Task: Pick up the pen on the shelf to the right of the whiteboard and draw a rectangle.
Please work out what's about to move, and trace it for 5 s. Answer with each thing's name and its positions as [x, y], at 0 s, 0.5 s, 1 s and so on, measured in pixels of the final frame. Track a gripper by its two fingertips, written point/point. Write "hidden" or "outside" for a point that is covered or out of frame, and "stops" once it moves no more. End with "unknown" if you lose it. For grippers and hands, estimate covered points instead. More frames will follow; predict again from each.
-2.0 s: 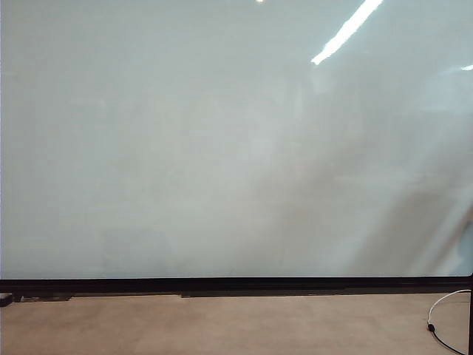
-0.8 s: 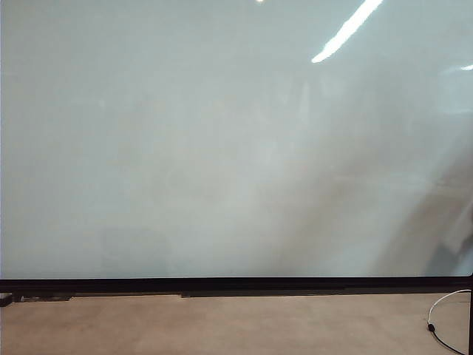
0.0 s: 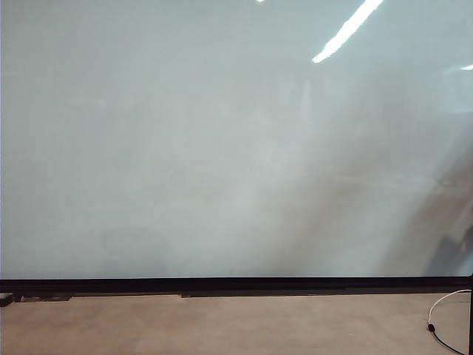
white marker pen with black tip: hidden hidden hidden hidden hidden hidden hidden hidden [431, 40] [359, 74] [310, 110]
robot's right gripper: outside outside outside outside outside outside outside outside [446, 27]/[452, 28] [362, 59]/[366, 59] [321, 100]/[324, 99]

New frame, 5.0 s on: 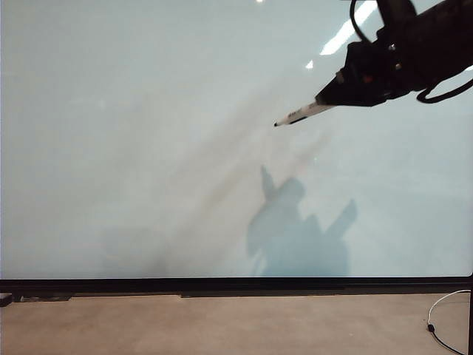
white marker pen with black tip: [310, 110] [298, 116] [291, 118] [290, 117] [289, 114] [289, 110] [290, 104] [292, 85] [295, 67] [291, 57] [285, 53]
robot's right gripper: [321, 99]/[325, 98] [305, 107]/[309, 106] [299, 109]/[303, 107] [299, 106]/[302, 105] [298, 104]/[301, 102] [298, 101]/[301, 99] [299, 92]/[302, 90] [302, 72]/[305, 71] [305, 53]/[308, 52] [306, 50]/[309, 48] [292, 43]/[295, 43]

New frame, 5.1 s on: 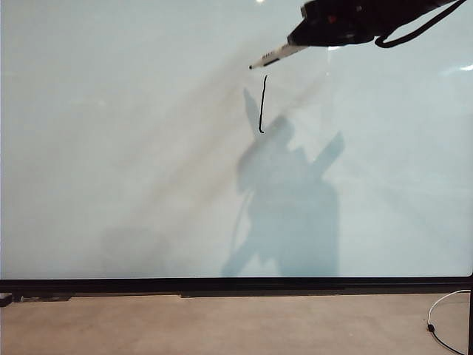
white marker pen with black tip: [284, 52] [289, 56] [294, 68] [300, 68] [302, 68] [301, 72] [304, 70] [311, 69] [320, 68] [333, 66] [344, 66]
robot's right gripper: [293, 39]/[297, 39] [309, 30]/[313, 31] [308, 55]/[311, 56] [311, 57]/[314, 58] [316, 56]/[318, 57] [312, 62]/[315, 63] [317, 61]/[320, 61] [324, 60]/[327, 61] [336, 58]/[339, 59] [347, 56]/[350, 57] [360, 54]/[363, 55]

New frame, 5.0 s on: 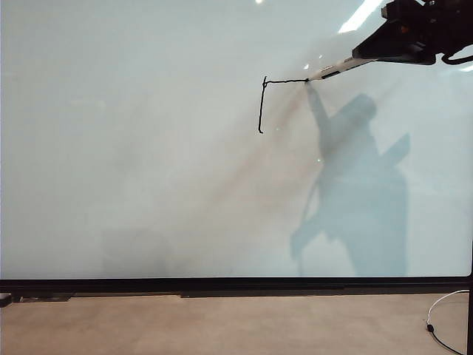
white marker pen with black tip: [344, 66] [352, 66] [351, 63] [331, 65] [302, 97] [292, 124] [293, 124] [293, 125] [299, 121] [301, 121] [315, 123]
robot's right gripper: [360, 54]/[364, 55] [365, 52]/[369, 53] [372, 56]/[375, 56] [344, 44]/[348, 45] [306, 90]/[309, 91] [300, 115]/[303, 115] [301, 115]/[304, 116] [305, 116]/[308, 116] [311, 111]/[314, 112] [314, 113]/[317, 113] [328, 114]/[331, 114]

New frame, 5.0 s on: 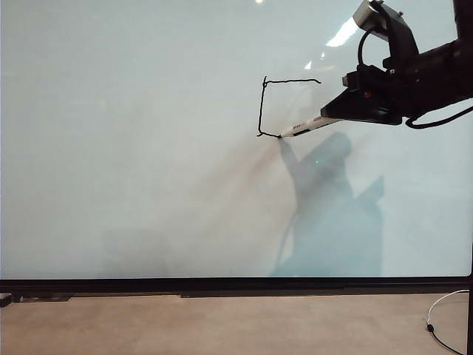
white marker pen with black tip: [315, 124] [332, 122] [350, 121] [356, 106] [357, 109] [356, 108] [351, 116] [344, 120] [343, 112] [343, 108] [344, 94]
robot's right gripper: [328, 114]/[331, 114] [344, 112]/[347, 112] [364, 110]/[368, 110] [365, 94]/[368, 94] [370, 102]/[374, 101] [364, 94]/[367, 92] [361, 94]/[364, 91] [350, 104]/[352, 101] [351, 99]/[354, 96] [350, 96]/[353, 93] [353, 79]/[355, 76]

